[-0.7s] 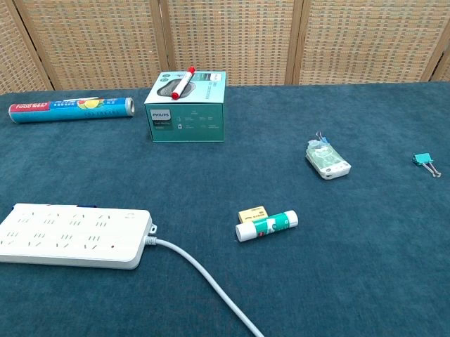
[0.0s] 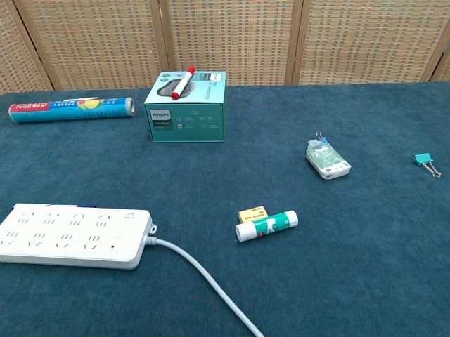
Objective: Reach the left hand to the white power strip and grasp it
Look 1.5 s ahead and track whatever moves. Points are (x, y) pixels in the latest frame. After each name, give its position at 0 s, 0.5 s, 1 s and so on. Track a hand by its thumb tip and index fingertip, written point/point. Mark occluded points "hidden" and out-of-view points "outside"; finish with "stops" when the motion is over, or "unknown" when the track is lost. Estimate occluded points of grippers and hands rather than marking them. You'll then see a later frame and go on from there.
black and silver robot hand: outside (26, 214)/(79, 204) (68, 234)/(112, 226) (73, 241)/(116, 232)

